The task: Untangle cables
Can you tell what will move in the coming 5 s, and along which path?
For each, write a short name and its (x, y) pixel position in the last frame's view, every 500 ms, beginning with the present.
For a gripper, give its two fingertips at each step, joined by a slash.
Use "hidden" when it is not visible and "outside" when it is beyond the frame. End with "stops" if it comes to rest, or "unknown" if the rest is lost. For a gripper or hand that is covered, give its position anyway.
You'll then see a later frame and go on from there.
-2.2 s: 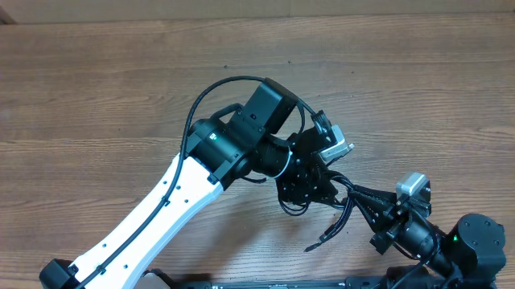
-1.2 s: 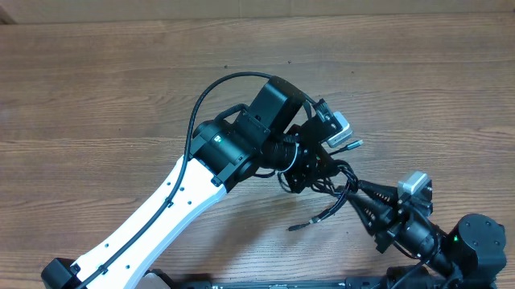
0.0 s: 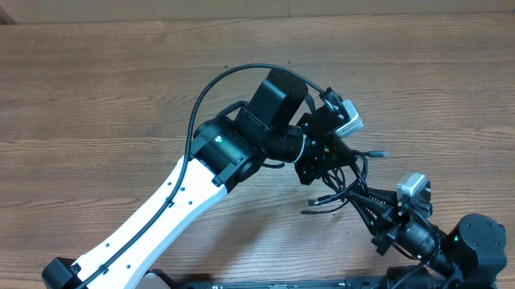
tangled black cables: (340, 180) (353, 161) (343, 162) (331, 182) (336, 198) (340, 203) (344, 207) (336, 212) (321, 204) (291, 163) (291, 176)
robot's left gripper: (355, 158)/(355, 159) (360, 131)/(360, 131) (343, 139)/(344, 139) (348, 175)/(348, 175) (341, 201)/(341, 202) (349, 207)/(349, 207) (349, 212)/(349, 212) (350, 214)/(350, 215) (342, 178)/(342, 178) (290, 126)/(311, 137) (275, 130)/(315, 151)
robot's right gripper: (348, 192)/(351, 188) (345, 197)/(346, 195) (341, 201)/(350, 191) (349, 191)/(364, 179) (358, 182)/(378, 171) (355, 182)/(375, 169) (365, 177)/(387, 168) (392, 170)/(416, 171) (380, 172)/(408, 172) stops

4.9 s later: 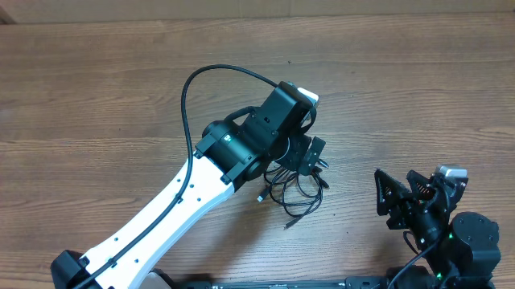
robot's left gripper: (275, 127)/(315, 148) (285, 154)/(319, 177) (286, 171)/(314, 191) (291, 166)/(313, 181) (292, 164)/(312, 178) (298, 167)/(314, 178) (298, 166)/(316, 178) (292, 168)/(313, 182) (294, 168)/(312, 180) (302, 172)/(306, 175) (301, 176)/(301, 176)

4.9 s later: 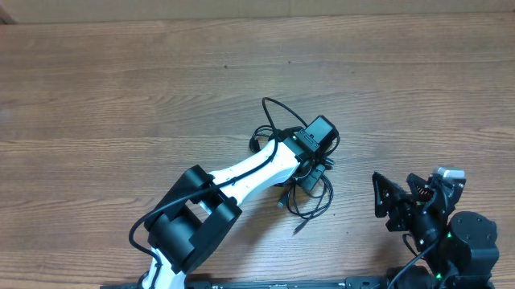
tangled black cables: (299, 174) (309, 164) (321, 161) (335, 169) (347, 174) (356, 178) (365, 182) (343, 204) (321, 201) (323, 160) (347, 165)
robot's left gripper: (303, 174)/(304, 174) (313, 152)/(313, 152) (323, 150)/(324, 151) (339, 164)/(339, 165) (347, 188)/(347, 188) (344, 213)/(344, 213) (345, 212)/(345, 212) (338, 208)/(338, 209) (326, 186)/(326, 187) (330, 146)/(330, 146) (358, 153)/(358, 153)
robot's right gripper: (376, 175)/(406, 175) (376, 175)/(406, 175) (364, 178)/(395, 174) (359, 181)/(390, 173) (367, 177)/(400, 175) (374, 175)/(407, 176) (397, 174)/(430, 187) (413, 161)/(447, 180) (403, 164)/(437, 180) (381, 170)/(413, 182) (371, 172)/(402, 181)

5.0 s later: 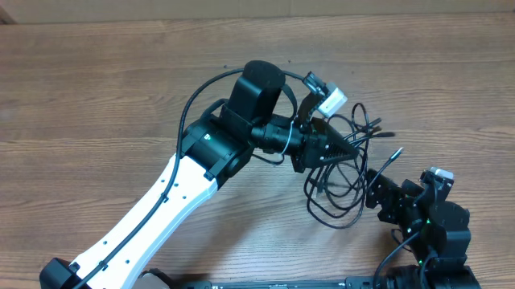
tangled black cables: (347, 165) (319, 125) (334, 133) (346, 142) (355, 152) (362, 147) (373, 152) (376, 156) (359, 169) (346, 173) (331, 180)
robot's left gripper: (358, 153)/(358, 153) (328, 108)/(328, 108) (340, 103)/(340, 103) (366, 119)/(366, 119) (381, 144)/(381, 144) (385, 127)/(385, 127) (401, 140)/(401, 140) (404, 144)/(406, 144) (357, 143)/(367, 148) (302, 128)/(329, 136) (318, 133)/(334, 154)
robot's right gripper: (371, 172)/(402, 181) (368, 173)/(400, 180) (364, 172)/(395, 178) (364, 172)/(395, 178) (369, 169)/(401, 176) (364, 175)/(395, 181) (370, 165)/(395, 169) (376, 168)/(376, 168) (374, 171)/(374, 171) (372, 169)/(372, 169) (355, 166)/(355, 166)

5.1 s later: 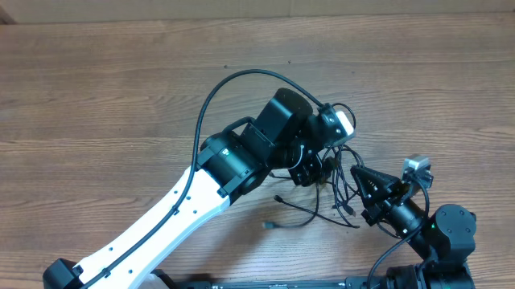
tangled black cables: (327, 181) (323, 186) (316, 200) (311, 211) (306, 220) (303, 226) (303, 226) (303, 226) (293, 146) (310, 161) (328, 176)
robot's left gripper: (323, 135)/(338, 162) (327, 133)/(337, 176) (321, 121)/(335, 169) (327, 136)/(330, 147) (311, 136)/(320, 183) (268, 143)/(295, 180) (247, 168)/(283, 188) (266, 186)/(269, 187) (290, 120)/(290, 120) (287, 122)/(287, 123) (337, 152)/(337, 152)
robot's right gripper: (354, 167)/(354, 167) (346, 171)/(346, 171) (338, 181)/(338, 181) (335, 186)/(335, 185) (333, 188)/(344, 177) (336, 183)/(366, 171) (338, 182)/(368, 172) (338, 183)/(368, 173) (338, 182)/(368, 173) (337, 177)/(365, 163) (335, 181)/(353, 162)

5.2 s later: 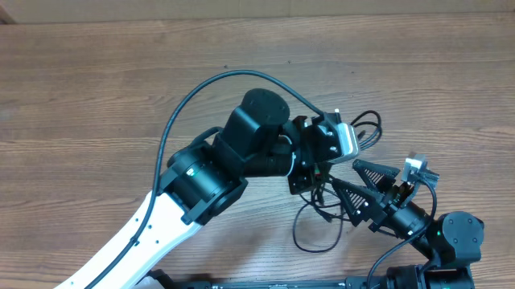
tangled black cables: (335, 182) (356, 197) (355, 197) (320, 162) (296, 167) (312, 176) (313, 186) (311, 195) (308, 197) stops
robot's left gripper: (353, 155)/(353, 156) (371, 183)/(371, 183) (368, 200)/(368, 200) (297, 129)/(298, 129) (289, 124)/(289, 124) (323, 144)/(323, 144) (327, 150)/(328, 153) (260, 122)/(265, 125) (290, 137)/(315, 168) stops
robot's right gripper: (335, 180)/(353, 162) (345, 166)/(369, 161) (361, 153)/(390, 169) (356, 151)/(385, 167) (331, 155)/(358, 154) (323, 165)/(337, 157) (329, 163)/(329, 163) (332, 163)/(332, 163) (325, 157)/(325, 157) stops

